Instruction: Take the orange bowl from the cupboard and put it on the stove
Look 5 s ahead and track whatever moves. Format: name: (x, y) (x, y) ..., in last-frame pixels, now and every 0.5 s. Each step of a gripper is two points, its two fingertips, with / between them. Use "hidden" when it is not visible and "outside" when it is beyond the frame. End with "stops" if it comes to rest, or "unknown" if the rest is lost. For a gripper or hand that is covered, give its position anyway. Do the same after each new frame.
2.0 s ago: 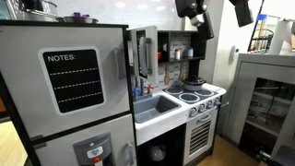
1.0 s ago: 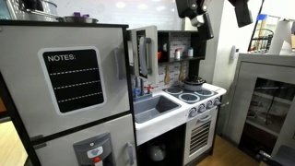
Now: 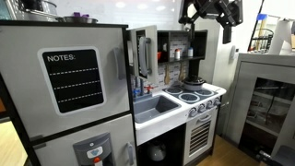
gripper: (225, 44)/(192, 41) (220, 48)/(189, 44) (220, 49)/(190, 45) (208, 52)/(181, 43) (191, 53)/(167, 42) (184, 59)/(164, 46) (185, 62)/(167, 47) (185, 61)/(170, 45) (178, 60)/(165, 42) (172, 57)/(160, 40) (171, 57)/(159, 41)

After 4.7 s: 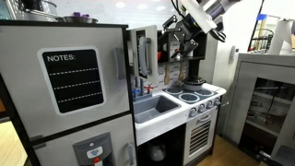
gripper: (171, 57)/(159, 41) (171, 57)/(159, 41) (171, 57)/(159, 41) (171, 57)/(159, 41) (172, 58)/(161, 41) (177, 55)/(168, 37) (174, 56)/(167, 38) (169, 57)/(163, 40) (163, 57)/(156, 41) (161, 59)/(154, 43) (160, 61)/(154, 46)

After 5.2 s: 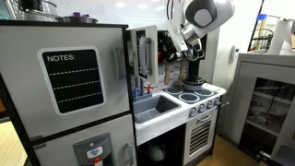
orange bowl: (153, 56) (152, 55) (151, 54) (154, 54) (161, 53) (169, 55) (171, 61) (172, 67) (176, 74) (179, 76) (181, 79)
gripper: (159, 62)/(154, 49) (157, 59)/(155, 54) (157, 58)/(157, 56) (160, 62)/(159, 61) (166, 60)/(166, 59) (175, 62)/(174, 61) (180, 69)/(179, 68) (181, 74)/(180, 72) (186, 78)/(185, 77) (191, 78)/(189, 77) (191, 81)/(189, 80)

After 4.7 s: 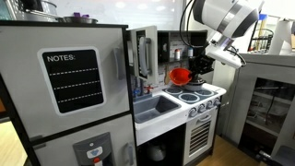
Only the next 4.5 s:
orange bowl: (180, 77) (182, 80) (183, 84) (184, 88) (183, 90) stops
gripper: (190, 78)/(189, 78) (192, 81)/(191, 81) (193, 83)/(192, 83) (193, 88)/(192, 88) (192, 90)/(191, 90) (193, 91)/(188, 90) (197, 92)/(184, 89) (194, 86)/(179, 81) (202, 82)/(186, 79) (214, 78)/(200, 77)

